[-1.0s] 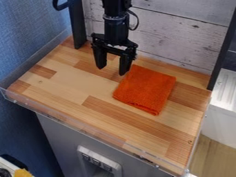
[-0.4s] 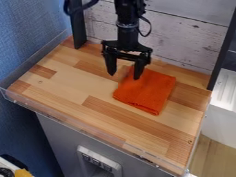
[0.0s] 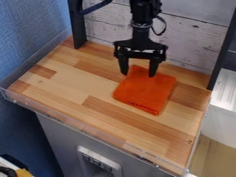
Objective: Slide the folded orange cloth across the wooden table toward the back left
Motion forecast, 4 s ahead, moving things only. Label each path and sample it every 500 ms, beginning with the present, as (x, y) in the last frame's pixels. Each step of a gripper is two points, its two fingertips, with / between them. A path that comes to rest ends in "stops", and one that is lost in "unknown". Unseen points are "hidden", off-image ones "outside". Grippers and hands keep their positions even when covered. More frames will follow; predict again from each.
folded orange cloth: (145, 89) (145, 89) (145, 89) (145, 89) (145, 89) (145, 89) (145, 89) (136, 78) (123, 65)
black robot gripper: (125, 75)/(151, 77) (136, 79)/(163, 79) (145, 83)/(160, 83) (150, 86)/(155, 86) (152, 89)/(156, 89) (150, 95)/(155, 95) (149, 100)/(153, 100) (138, 87)/(142, 88) (121, 73)/(125, 74)

